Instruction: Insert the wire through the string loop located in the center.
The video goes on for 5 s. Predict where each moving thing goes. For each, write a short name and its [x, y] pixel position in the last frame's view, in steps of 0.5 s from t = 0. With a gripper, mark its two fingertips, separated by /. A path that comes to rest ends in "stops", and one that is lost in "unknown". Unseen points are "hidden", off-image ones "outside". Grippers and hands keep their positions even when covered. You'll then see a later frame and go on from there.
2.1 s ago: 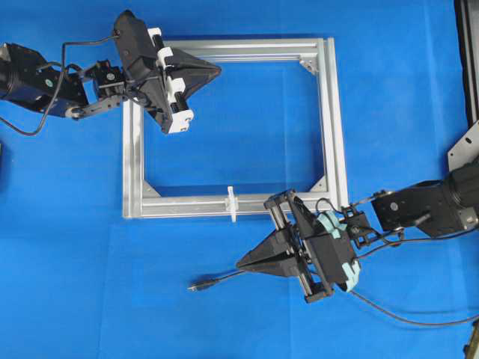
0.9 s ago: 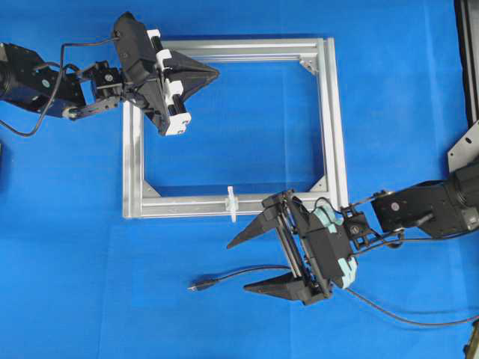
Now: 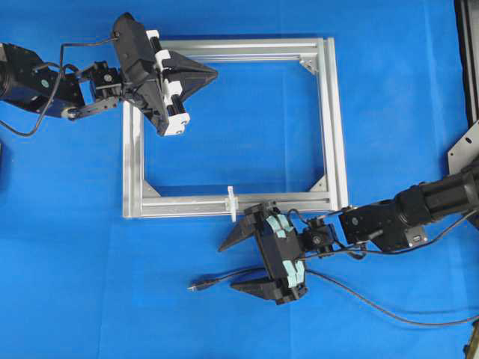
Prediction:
black wire with USB plug: [335, 284] [335, 281] [334, 277] [334, 274] [336, 273] [338, 272] [338, 271] [338, 271] [342, 269] [367, 253] [376, 246]
robot's right gripper: [230, 292]/[218, 245] [225, 272]/[223, 266] [225, 272]/[224, 271] [230, 276]/[230, 274] [232, 275]/[232, 273] [232, 275]/[232, 273] [232, 275]/[232, 273] [232, 275]/[232, 273] [237, 273]/[237, 272] [280, 259]/[280, 257] [297, 252]/[297, 251]

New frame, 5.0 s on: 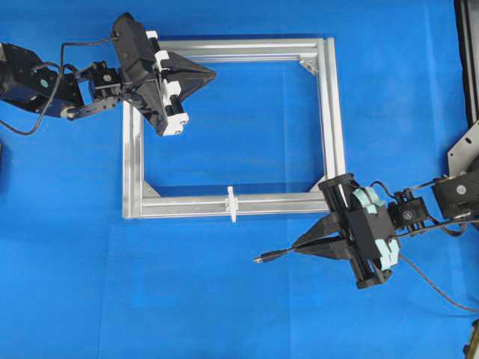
black wire with USB plug: [376, 247] [373, 227] [372, 210] [372, 210] [372, 210] [372, 210] [372, 210] [371, 210] [368, 210] [356, 216] [344, 223]
robot's right gripper: [297, 252]/[297, 251] [286, 210]/[286, 209] [284, 198]/[284, 197] [284, 198]/[284, 197] [284, 198]/[284, 197] [284, 198]/[284, 197] [284, 198]/[284, 197] [284, 198]/[284, 197] [279, 200]/[279, 198] [259, 202]/[259, 201] [237, 204]/[237, 203]

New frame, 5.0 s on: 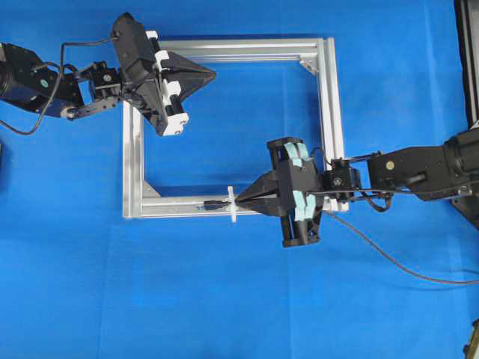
robot's left gripper: [210, 78]/[211, 81] [211, 78]/[212, 81] [211, 129]/[211, 132] [209, 196]/[209, 200] [206, 229]/[205, 233] [210, 221]/[209, 225] [214, 198]/[207, 250] [213, 199]/[206, 250] stops

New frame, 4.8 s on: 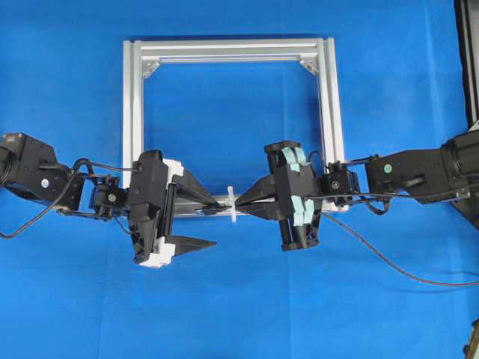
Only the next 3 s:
black wire with USB plug: [343, 226] [343, 226] [343, 227] [343, 229] [340, 231] [324, 235] [302, 243]
robot's left gripper: [213, 201]/[207, 251] [211, 209]/[207, 242] [211, 217]/[211, 224] [211, 216]/[211, 224] [212, 217]/[211, 224] [181, 211]/[180, 218] [132, 205]/[130, 212]
robot's right gripper: [235, 209]/[235, 208] [235, 209]/[235, 208] [235, 211]/[235, 210] [236, 217]/[235, 204] [238, 236]/[233, 183] stops

